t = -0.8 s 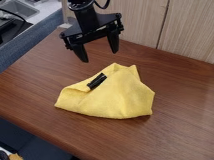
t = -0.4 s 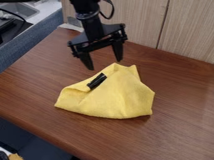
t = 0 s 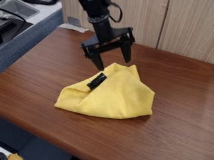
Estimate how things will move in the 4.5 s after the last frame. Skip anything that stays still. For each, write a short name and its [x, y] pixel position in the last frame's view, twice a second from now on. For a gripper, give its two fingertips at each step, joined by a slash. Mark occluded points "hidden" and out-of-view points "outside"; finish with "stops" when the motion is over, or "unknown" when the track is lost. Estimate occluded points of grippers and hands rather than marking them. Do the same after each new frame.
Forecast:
yellow cloth: [110, 95] [110, 95] [110, 95] [110, 96] [113, 97] [115, 99] [116, 111] [116, 116] [116, 115] [116, 115]
black robot gripper: [102, 70]/[128, 62] [105, 76]/[124, 71] [108, 83]/[120, 81] [111, 88]/[117, 87] [116, 94]/[123, 94] [120, 101]/[129, 101] [118, 137]/[126, 138] [114, 143]/[129, 144] [110, 124]/[137, 124] [106, 109]/[142, 109]

